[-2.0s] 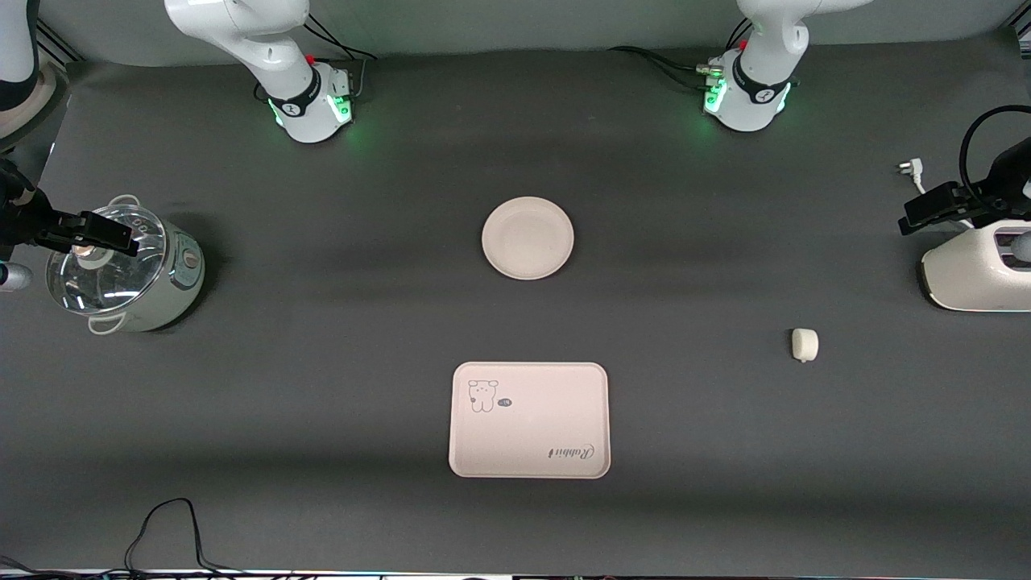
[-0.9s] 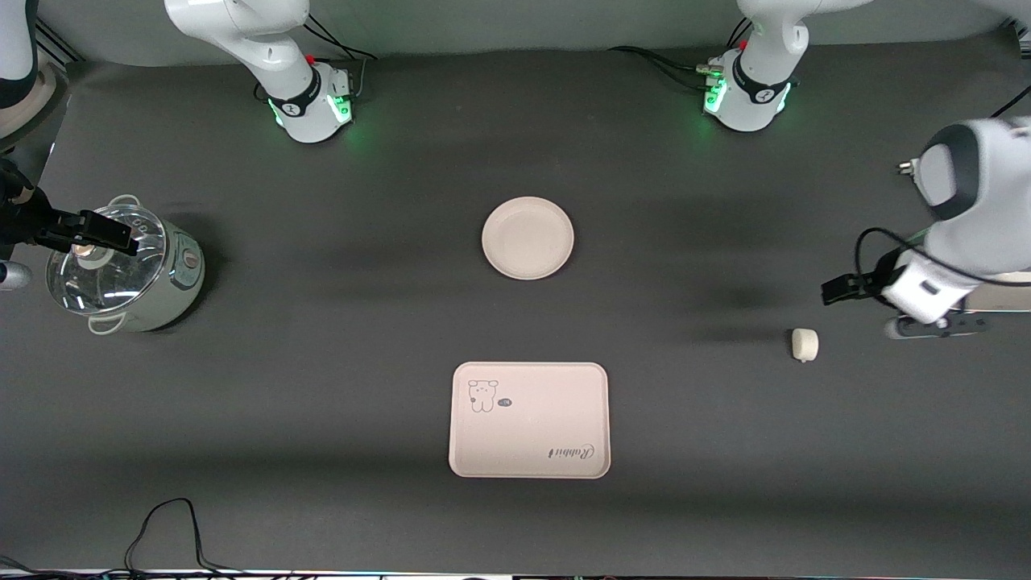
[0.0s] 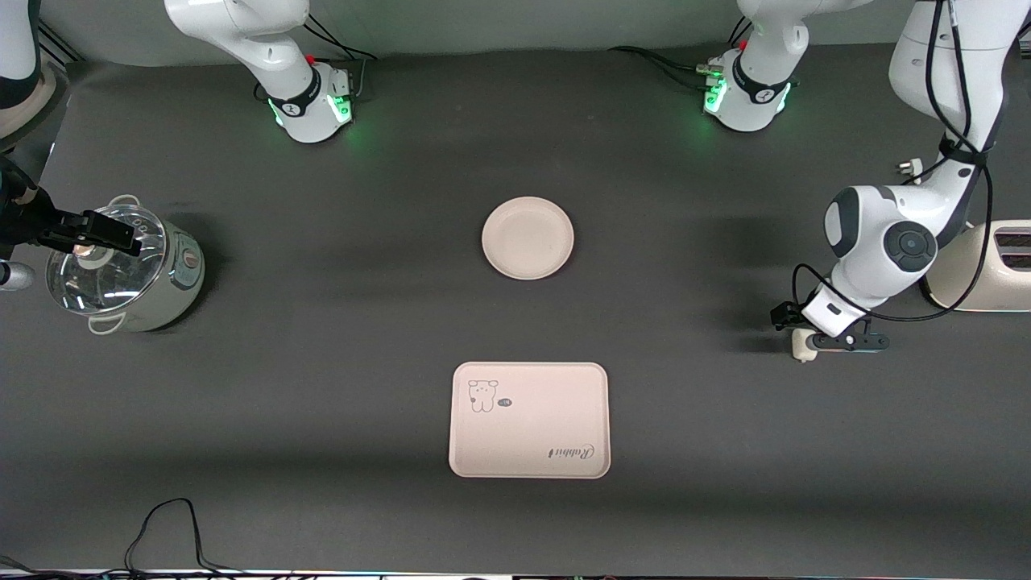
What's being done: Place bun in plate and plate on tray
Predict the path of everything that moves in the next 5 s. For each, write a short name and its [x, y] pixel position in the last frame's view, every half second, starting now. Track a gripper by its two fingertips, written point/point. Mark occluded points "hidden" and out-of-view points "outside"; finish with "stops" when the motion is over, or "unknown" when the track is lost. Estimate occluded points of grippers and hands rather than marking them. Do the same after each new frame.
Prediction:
white bun: [804, 343] [804, 344] [804, 346] [777, 325] [700, 272] [594, 220] [544, 212] [535, 225] [539, 231] stops
robot's left gripper: [780, 326]/[824, 326] [783, 331]/[821, 332] [801, 338]/[806, 338] [792, 326]/[796, 326] [703, 256]/[707, 255] [576, 201]/[579, 200] [534, 206]/[537, 206] [530, 217]/[533, 217] [527, 225]/[531, 224] [516, 229]/[548, 222] [518, 241]/[558, 229]

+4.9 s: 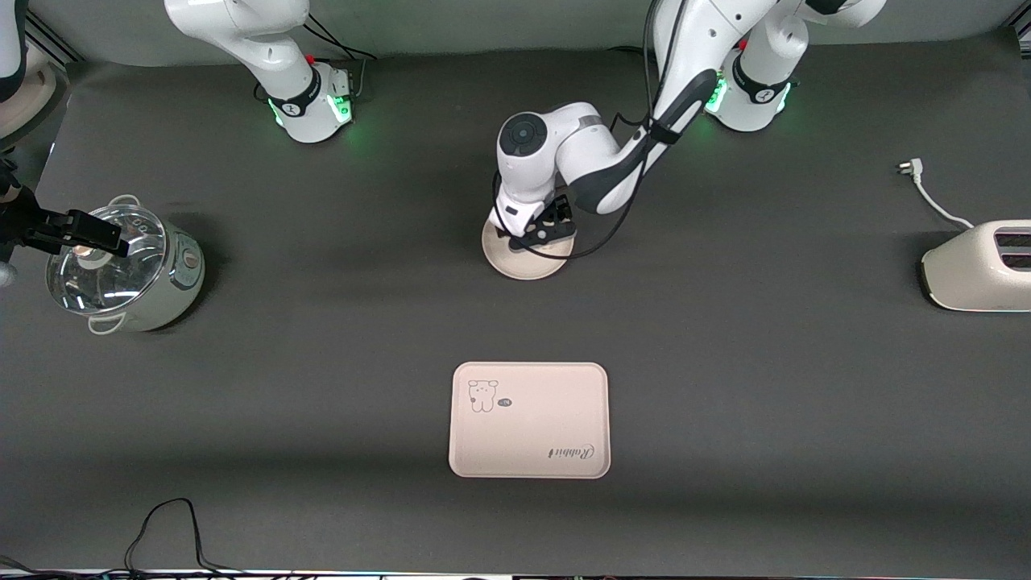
robot's left gripper: [514, 236]/[554, 225] [578, 289]/[620, 274] [711, 333]/[759, 316] [828, 333]/[885, 318] [884, 299]/[945, 289] [905, 244]/[973, 236] [884, 233]/[951, 227] [874, 229]/[941, 224] [855, 228]/[921, 225] stops
robot's right gripper: [62, 248]/[124, 251] [73, 247]/[134, 249] [231, 207]/[290, 203] [385, 136]/[445, 131] [432, 160]/[487, 154] [447, 207]/[493, 203] [456, 233]/[497, 231] [465, 240]/[503, 239] [467, 242]/[504, 241] [477, 245]/[495, 244] [486, 245]/[490, 245]

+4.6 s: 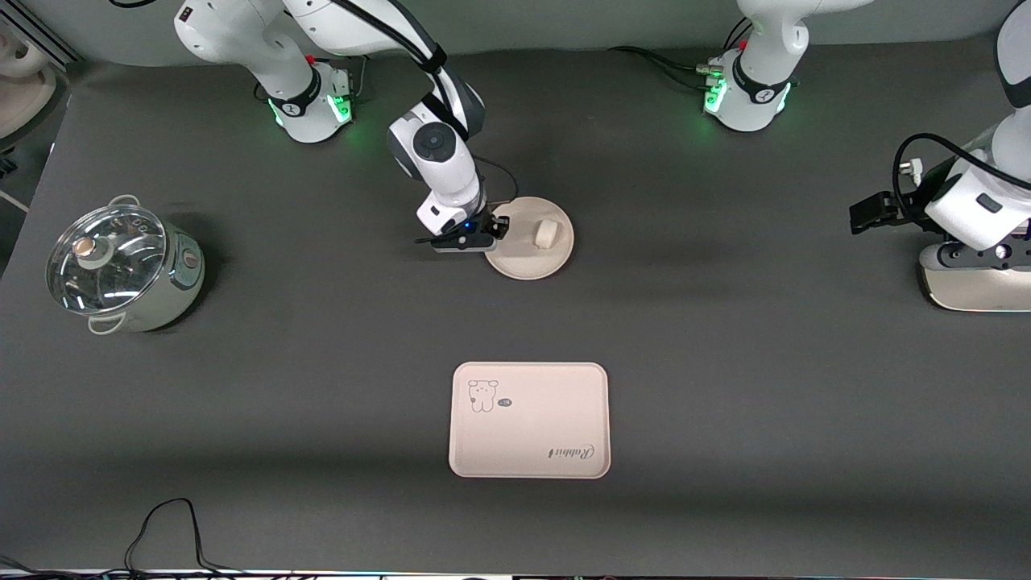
white bun: [546, 234] [550, 235] [554, 236] [557, 231] [553, 201] [564, 268] [564, 361] [565, 404] [561, 416] stops
round beige plate: [528, 238] [532, 238] [535, 238] [537, 233] [532, 206] [540, 273] [538, 366] [541, 408] [537, 418] stops
robot's right gripper: [479, 245]/[493, 244] [487, 245]/[490, 244] [489, 245]/[491, 245] [491, 234]/[493, 234] [479, 214]/[481, 213] [485, 279]/[487, 279] [481, 368]/[483, 368] [489, 407]/[491, 407] [488, 415]/[490, 415] [486, 416]/[489, 416] [474, 416]/[505, 418]

